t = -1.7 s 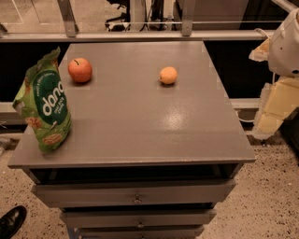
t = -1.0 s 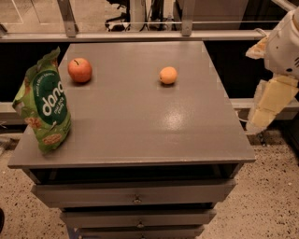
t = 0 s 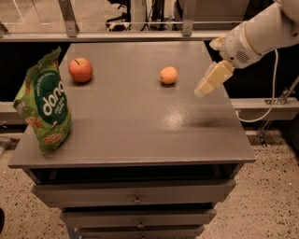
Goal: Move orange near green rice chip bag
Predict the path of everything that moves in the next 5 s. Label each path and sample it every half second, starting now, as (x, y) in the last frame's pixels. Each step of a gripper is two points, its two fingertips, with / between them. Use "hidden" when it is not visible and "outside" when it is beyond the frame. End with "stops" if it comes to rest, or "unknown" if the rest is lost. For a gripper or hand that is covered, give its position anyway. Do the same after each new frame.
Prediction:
orange: (168, 76) (168, 76) (168, 76) (168, 76) (167, 73) (158, 70) (142, 74) (137, 81) (147, 87) (157, 92) (171, 92)
robot gripper: (198, 93)/(211, 44) (183, 88)/(200, 48) (172, 88)/(191, 52) (166, 88)/(185, 56) (169, 78)/(178, 60) (171, 68)/(173, 62) (171, 65)/(171, 61) (170, 65)/(170, 61) (171, 68)/(171, 64) (170, 72)/(171, 63) (169, 86)/(177, 52)

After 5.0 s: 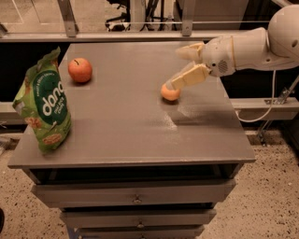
orange: (171, 92) (168, 94) (170, 94) (171, 95) (167, 95) (163, 95) (160, 93) (157, 93) (142, 95) (121, 99) (107, 105)
robot gripper: (169, 86)/(177, 52) (179, 95)/(188, 54) (182, 101)/(192, 59) (178, 106)/(190, 64) (171, 109)/(181, 68) (164, 108)/(173, 73) (156, 98)/(161, 81) (153, 99)/(158, 82) (138, 101)/(142, 83) (116, 105)/(120, 87) (102, 112)/(106, 93)

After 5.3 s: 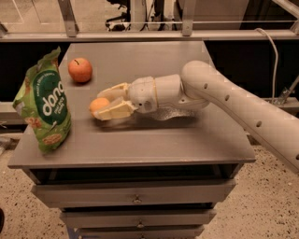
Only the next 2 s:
robot gripper: (95, 115)/(99, 96) (91, 114)/(95, 95) (95, 116)/(99, 89) (102, 119)/(106, 80) (108, 122)/(114, 71)

